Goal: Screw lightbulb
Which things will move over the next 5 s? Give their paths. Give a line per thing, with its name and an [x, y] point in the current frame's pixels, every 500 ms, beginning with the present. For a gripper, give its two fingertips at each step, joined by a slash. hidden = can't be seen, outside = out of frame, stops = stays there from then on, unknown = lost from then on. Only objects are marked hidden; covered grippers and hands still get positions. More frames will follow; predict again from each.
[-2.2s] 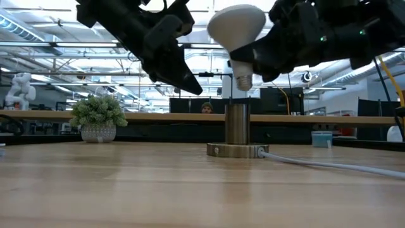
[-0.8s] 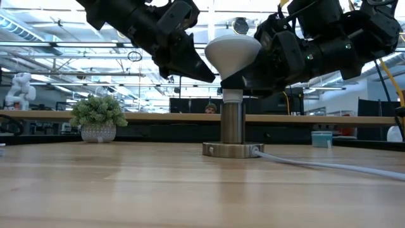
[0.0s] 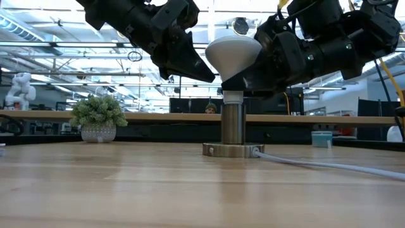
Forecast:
robot's left gripper: [213, 79]/[213, 79] [213, 79]/[213, 78] [209, 84]/[209, 84] [203, 84]/[203, 84] [235, 102]/[235, 102] [240, 100]/[240, 99] [241, 100]/[241, 100] [237, 96]/[238, 96] [218, 76]/[218, 76] [227, 80]/[227, 80] [229, 87]/[229, 86]
robot's right gripper: [223, 86]/[222, 91] [223, 87]/[223, 93] [240, 86]/[237, 93] [306, 115]/[301, 119] [307, 122]/[307, 122] [251, 104]/[251, 104] [230, 118]/[230, 118] [225, 107]/[225, 107] [225, 107]/[225, 107] [224, 101]/[224, 101] [225, 104]/[225, 104]

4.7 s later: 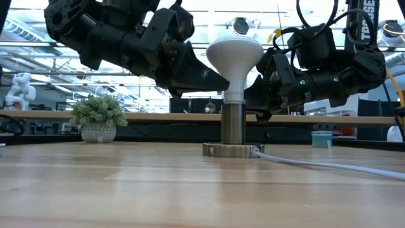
robot's left gripper: [228, 85]/[228, 84] [229, 88]/[229, 88] [229, 89]/[229, 89] [227, 93]/[227, 92] [219, 103]/[219, 103] [218, 85]/[218, 85] [220, 85]/[220, 85] [226, 86]/[226, 86] [233, 88]/[233, 88] [226, 101]/[226, 101] [224, 90]/[224, 90]
robot's right gripper: [224, 103]/[224, 103] [226, 105]/[226, 105] [234, 95]/[234, 95] [244, 100]/[244, 100] [255, 108]/[255, 108] [250, 93]/[250, 93] [235, 94]/[235, 94] [234, 92]/[234, 92] [234, 92]/[234, 92] [251, 101]/[251, 101] [242, 94]/[242, 94]

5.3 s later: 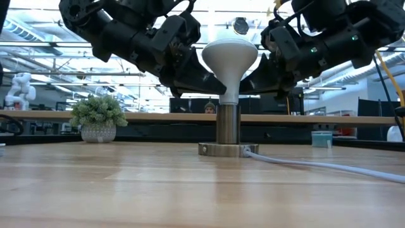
robot's left gripper: [225, 91]/[225, 90] [216, 105]/[216, 105] [220, 94]/[220, 94] [221, 97]/[221, 97] [213, 110]/[213, 110] [191, 129]/[191, 129] [158, 78]/[158, 78] [149, 83]/[149, 83] [153, 80]/[153, 80] [162, 69]/[162, 69] [162, 65]/[162, 65]
robot's right gripper: [234, 91]/[234, 91] [244, 98]/[244, 98] [245, 106]/[245, 106] [239, 90]/[239, 90] [261, 104]/[261, 104] [320, 119]/[320, 119] [326, 70]/[326, 70] [313, 81]/[313, 81] [345, 61]/[345, 61] [350, 90]/[350, 90] [332, 120]/[332, 120]

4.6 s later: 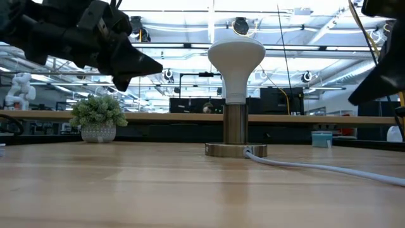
white light bulb: [236, 74] [236, 74] [236, 74] [236, 74] [236, 74] [244, 75] [247, 75] stops
metal lamp base with white cord: [236, 132] [236, 132] [236, 132] [236, 132] [236, 132] [244, 132] [247, 132] stops
robot's left gripper: [162, 69]/[162, 68] [162, 65]/[162, 64] [183, 85]/[183, 85] [222, 96]/[222, 96] [230, 93]/[230, 93] [229, 97]/[229, 97] [230, 103]/[230, 103] [236, 90]/[236, 90] [241, 95]/[241, 95] [242, 105]/[242, 105] [236, 105]/[236, 105]
robot's right gripper: [350, 98]/[350, 98] [326, 121]/[326, 121] [291, 85]/[291, 85] [248, 96]/[248, 96] [228, 93]/[228, 93] [235, 80]/[235, 80] [254, 90]/[254, 90] [249, 91]/[249, 91] [248, 92]/[248, 92] [248, 92]/[248, 92] [267, 105]/[267, 105]

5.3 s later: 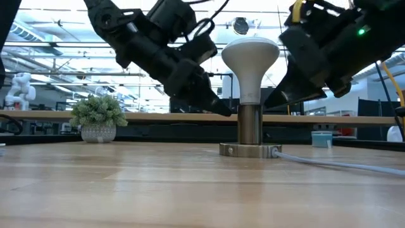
white light bulb: [251, 75] [251, 75] [262, 78] [262, 78] [263, 77] [265, 72] [265, 73] [265, 75] [265, 74] [262, 80] [268, 81]
metal lamp base with white cord: [251, 132] [251, 132] [262, 132] [262, 132] [264, 132] [266, 132] [265, 132] [265, 132] [266, 132] [262, 132] [267, 132]
robot's left gripper: [230, 114]/[230, 114] [243, 96]/[243, 96] [243, 96]/[243, 96] [239, 103]/[239, 103] [268, 101]/[268, 101] [270, 108]/[270, 108] [268, 111]/[268, 111] [268, 112]/[268, 112] [268, 112]/[268, 112] [264, 110]/[264, 110] [258, 113]/[258, 113]
robot's right gripper: [268, 104]/[268, 104] [248, 95]/[248, 95] [260, 98]/[260, 98] [268, 99]/[268, 99] [268, 93]/[268, 93] [279, 99]/[279, 99] [282, 91]/[282, 91] [271, 96]/[271, 96] [281, 100]/[281, 100] [275, 95]/[275, 95] [269, 98]/[269, 98]

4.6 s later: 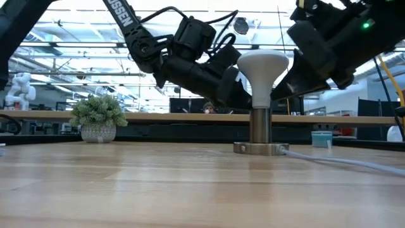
white light bulb: [262, 82] [269, 81] [276, 80] [282, 78] [277, 76] [257, 76] [237, 75] [228, 75] [227, 75] [227, 75] [213, 77]
metal lamp base with white cord: [261, 132] [269, 132] [277, 132] [283, 132] [278, 132] [257, 132] [236, 132] [227, 132] [226, 132] [226, 132] [212, 132]
robot's left gripper: [263, 111]/[263, 111] [262, 110]/[262, 110] [271, 95]/[271, 95] [271, 101]/[271, 101] [270, 106]/[270, 106] [260, 104]/[260, 104] [201, 104]/[201, 104] [197, 92]/[197, 92] [216, 101]/[216, 101] [234, 99]/[234, 99] [219, 107]/[219, 107]
robot's right gripper: [273, 96]/[273, 96] [270, 98]/[270, 98] [275, 93]/[275, 93] [299, 90]/[299, 90] [345, 100]/[345, 100] [297, 113]/[297, 113] [246, 117]/[246, 117] [268, 82]/[268, 82] [245, 86]/[245, 86] [235, 89]/[235, 89] [244, 99]/[244, 99]

